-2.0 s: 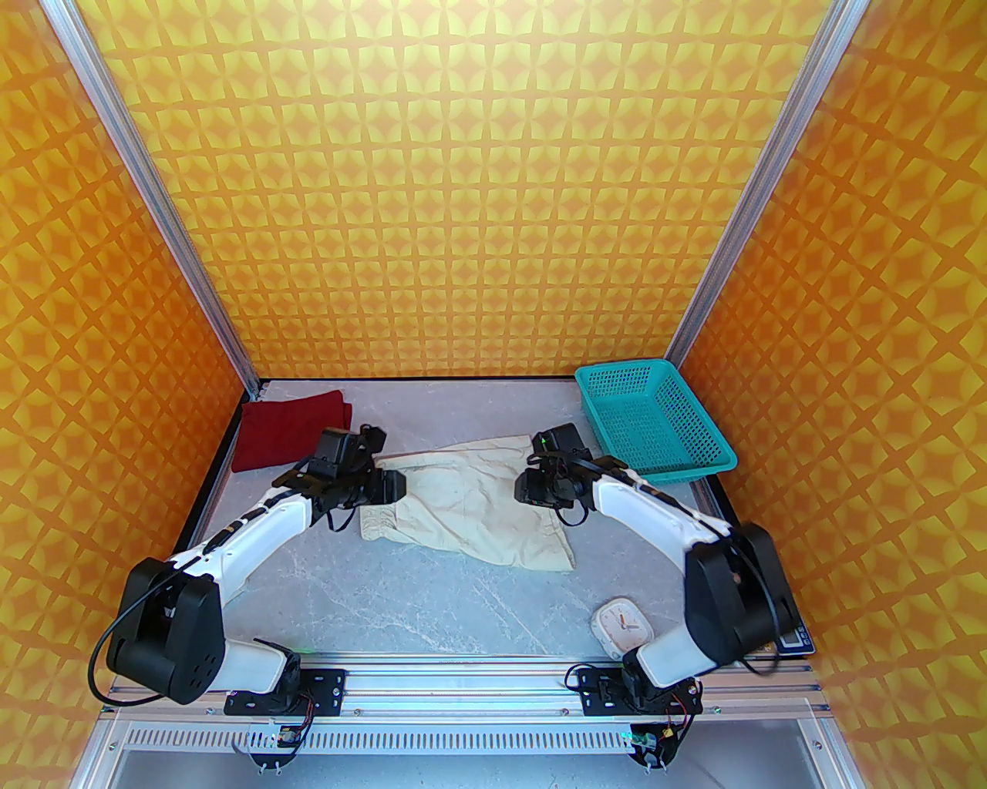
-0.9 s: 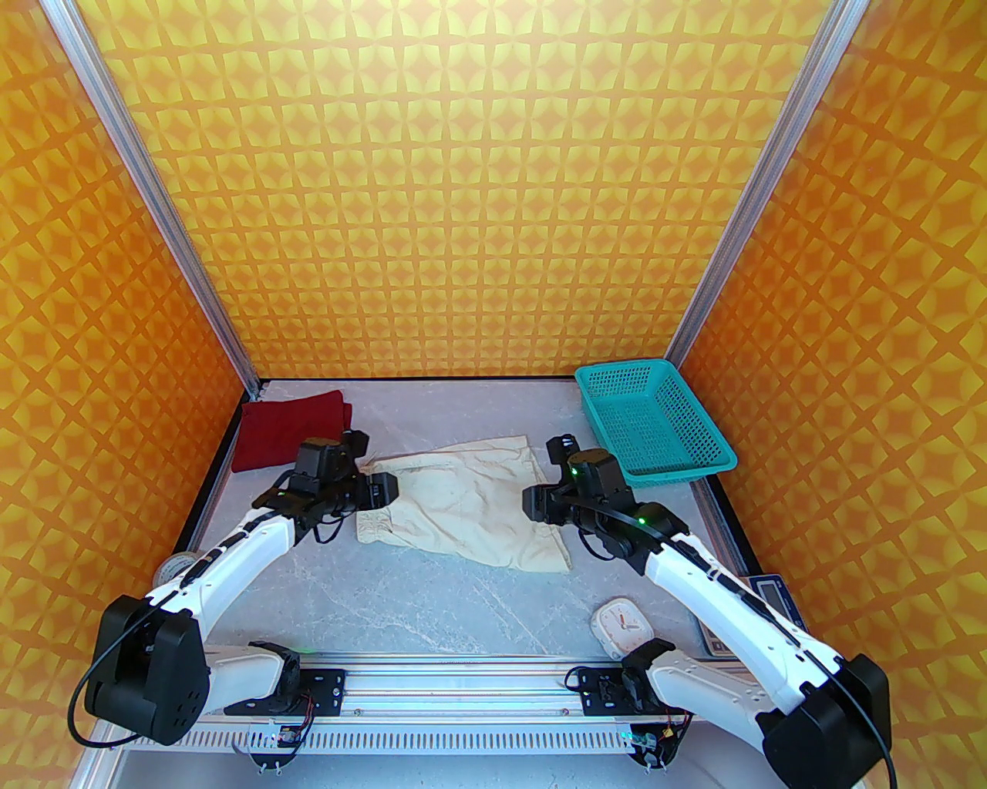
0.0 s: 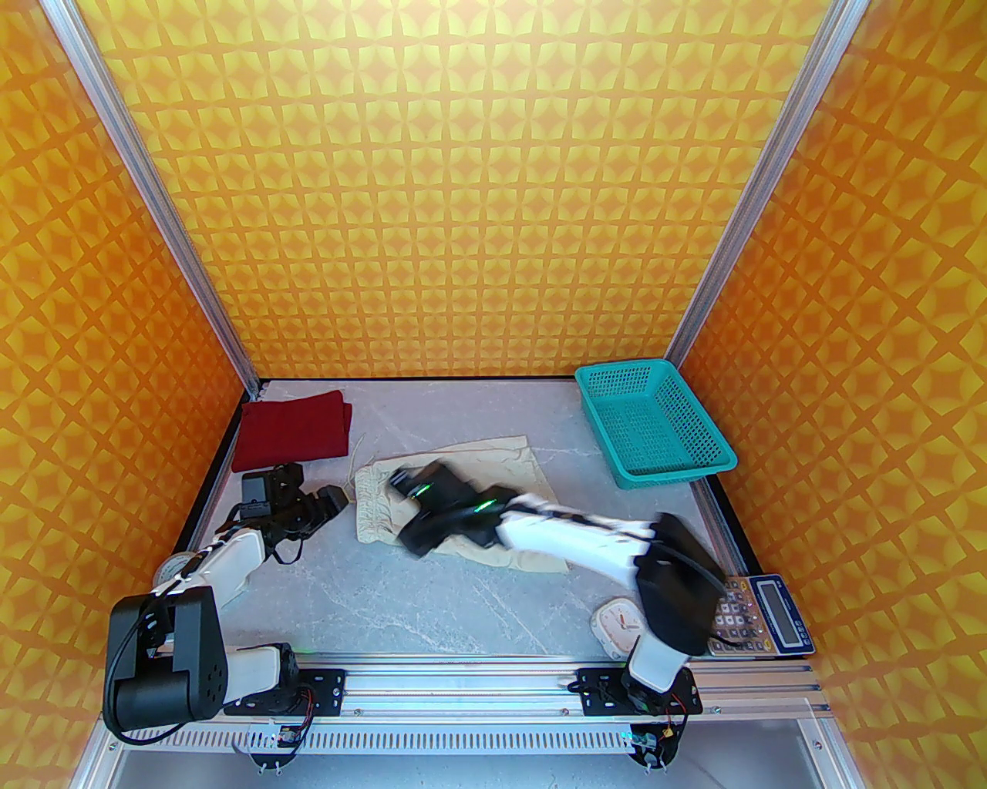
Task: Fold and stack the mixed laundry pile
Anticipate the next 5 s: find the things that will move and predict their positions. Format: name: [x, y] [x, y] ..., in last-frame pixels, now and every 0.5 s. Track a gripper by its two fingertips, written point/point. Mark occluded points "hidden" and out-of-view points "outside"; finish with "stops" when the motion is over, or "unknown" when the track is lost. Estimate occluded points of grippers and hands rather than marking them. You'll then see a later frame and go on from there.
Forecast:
beige shorts: [467, 502] [467, 502] [467, 502] [467, 501] [466, 500] [462, 506] [457, 511] [450, 512] [443, 512] [438, 512] [434, 511]
left gripper: [339, 510]/[305, 495] [326, 522]/[303, 502] [319, 532]/[306, 508] [340, 533]/[333, 505] [357, 529]/[355, 500] [360, 506]/[358, 486] [364, 484]/[361, 472] [373, 470]/[370, 462] stops
right gripper: [406, 546]/[424, 510] [388, 545]/[399, 512] [376, 544]/[381, 513] [385, 542]/[388, 511] [395, 536]/[397, 507] [413, 515]/[417, 494] [431, 493]/[436, 480] [440, 482]/[446, 473] [430, 504]/[438, 491] [416, 539]/[427, 521] [415, 549]/[427, 530]

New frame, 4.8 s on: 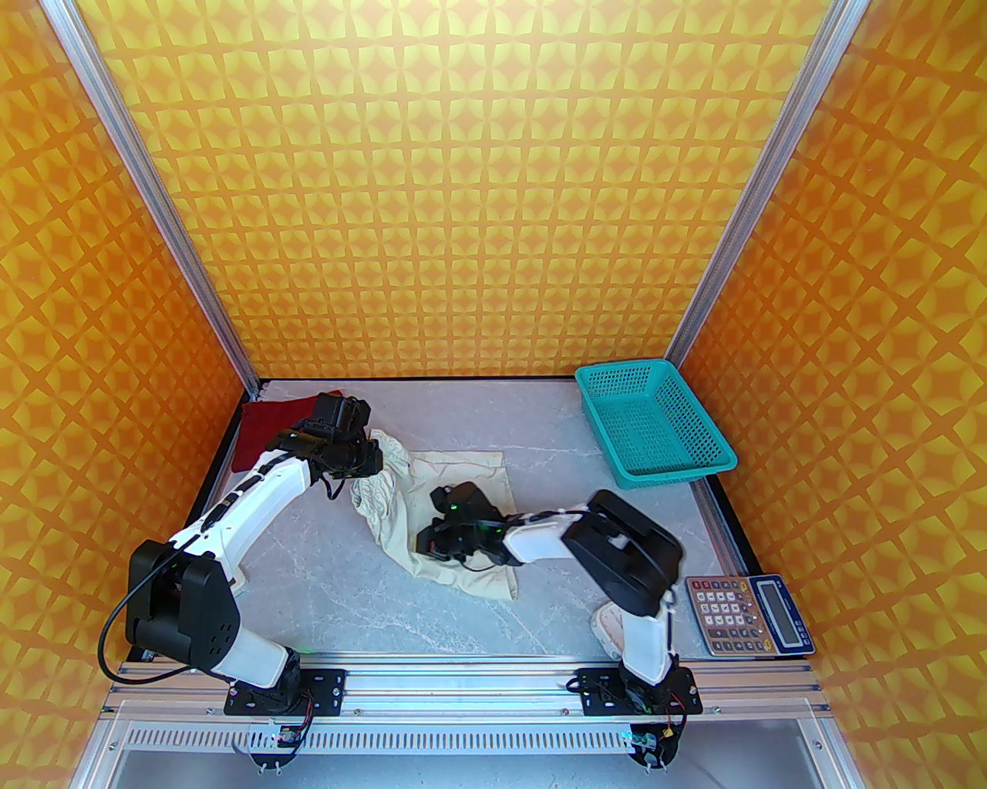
left gripper: [378, 470]/[375, 462] [375, 467]/[372, 459] [375, 467]/[372, 459] [387, 471]/[384, 463] [419, 469]/[417, 462] [427, 473]/[427, 465] [426, 471]/[426, 464] [426, 471]/[426, 463] [431, 476]/[431, 468] [450, 489]/[449, 481] [455, 493]/[451, 481]
right gripper: [419, 550]/[430, 532] [409, 547]/[421, 527] [384, 564]/[396, 542] [428, 540]/[441, 520] [434, 533]/[445, 514] [422, 519]/[434, 503] [420, 507]/[430, 493] [430, 497]/[440, 484] [481, 501]/[495, 492] [493, 521]/[510, 527] [500, 515]/[518, 520]

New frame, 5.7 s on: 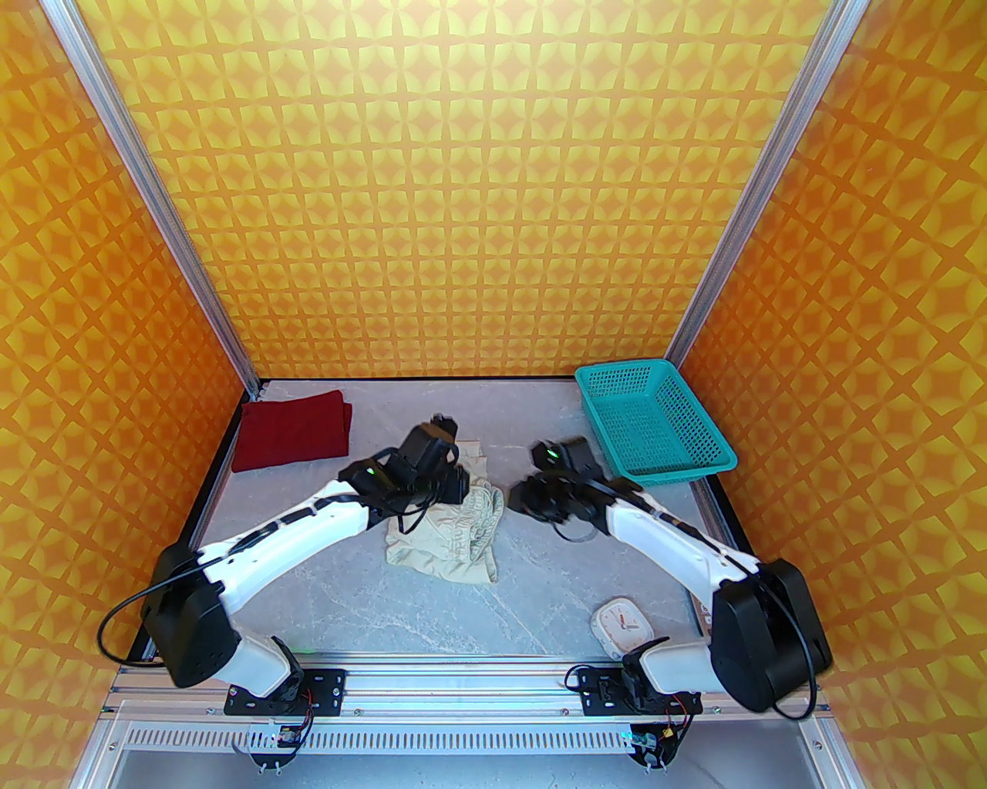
beige shorts: [446, 518] [452, 514] [456, 512] [456, 512] [455, 513] [455, 512] [455, 511] [455, 510] [455, 509] [456, 508] [442, 480]
left gripper: [463, 498]/[453, 481] [463, 527]/[451, 506] [457, 549]/[442, 524] [430, 534]/[410, 509] [402, 519]/[378, 495] [383, 525]/[361, 500] [364, 538]/[345, 511] [361, 549]/[349, 516] [389, 536]/[386, 503] [411, 515]/[413, 499] [421, 472]/[419, 464]
right gripper: [510, 505]/[529, 510] [493, 498]/[510, 503] [476, 495]/[492, 497] [463, 512]/[482, 501] [450, 530]/[472, 505] [438, 542]/[455, 514] [425, 555]/[434, 526] [421, 561]/[426, 530] [424, 556]/[435, 524] [427, 549]/[444, 519] [444, 540]/[474, 503]

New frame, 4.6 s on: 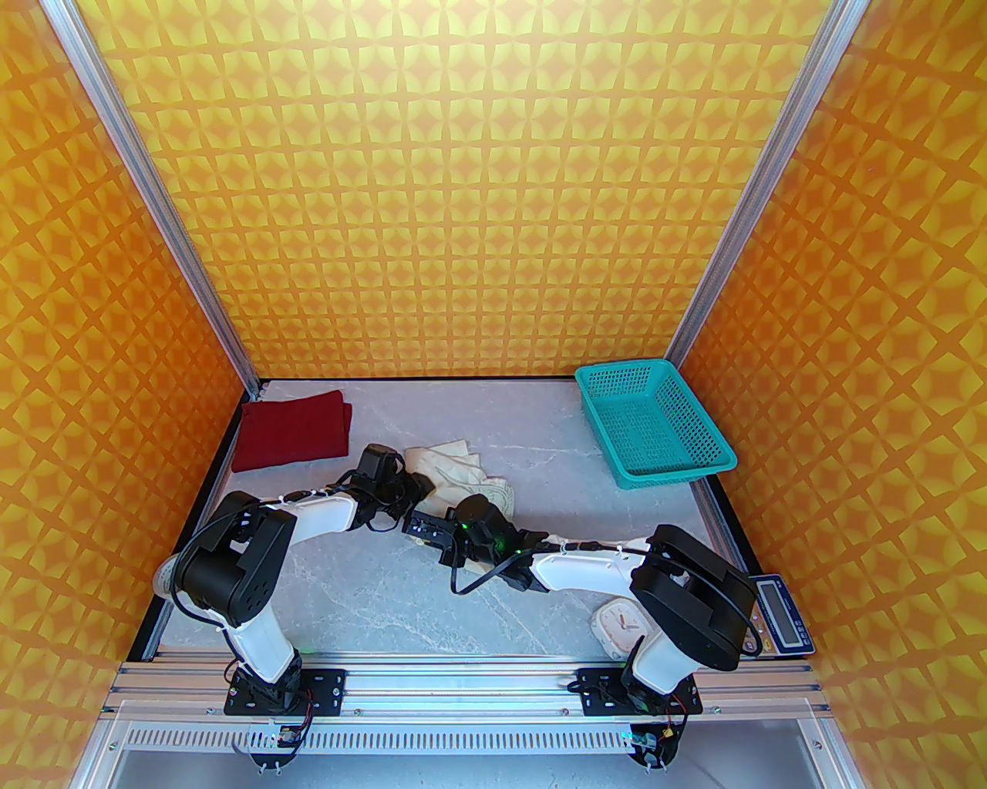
beige shorts: [456, 507] [438, 473] [386, 441] [321, 425] [305, 432] [301, 433] [301, 433] [299, 432] [283, 432] [273, 431] [273, 430]
left gripper: [413, 510]/[415, 501] [423, 462]/[419, 455] [375, 428]/[372, 420] [301, 411]/[297, 404] [279, 422]/[276, 415] [275, 416]/[260, 396] [351, 394]/[321, 382] [386, 442]/[358, 428] [365, 435]/[336, 425] [348, 444]/[316, 437] [335, 478]/[300, 474]
right gripper: [427, 547]/[446, 518] [449, 538]/[481, 499] [482, 520]/[525, 494] [483, 519]/[524, 493] [473, 512]/[514, 487] [482, 514]/[527, 490] [533, 493]/[582, 486] [541, 495]/[591, 488] [573, 481]/[624, 485] [589, 473]/[642, 481] [580, 473]/[637, 478]

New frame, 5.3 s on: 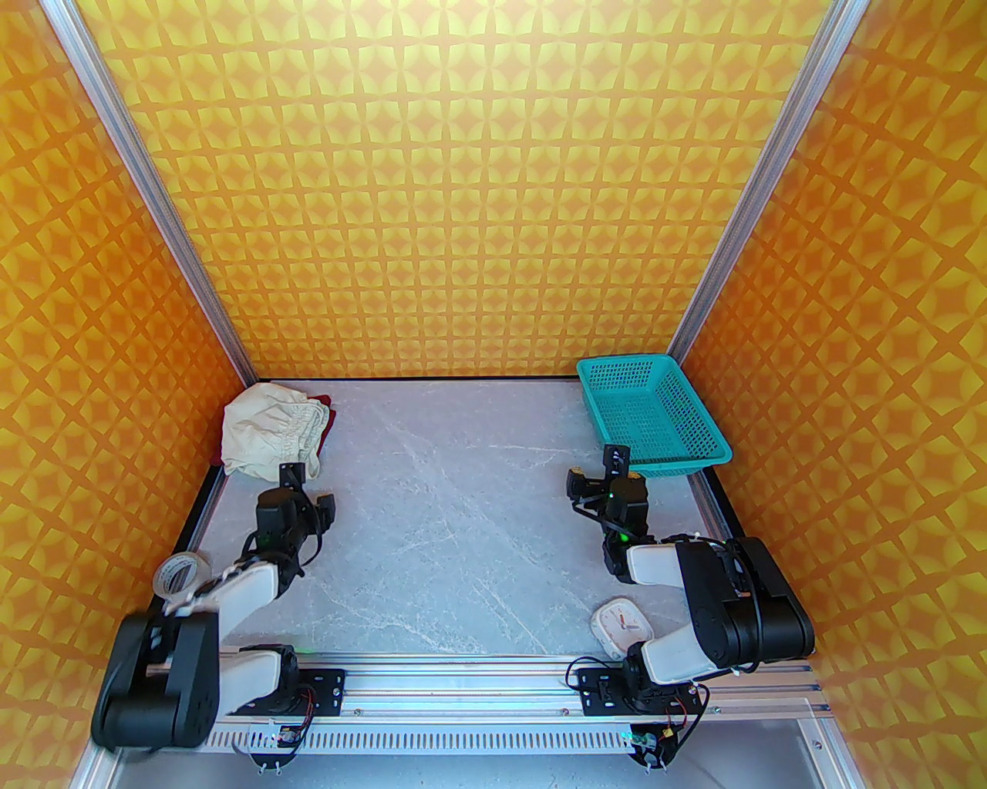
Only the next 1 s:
left gripper: [327, 499]/[290, 496] [332, 485]/[283, 485] [336, 473]/[278, 475]

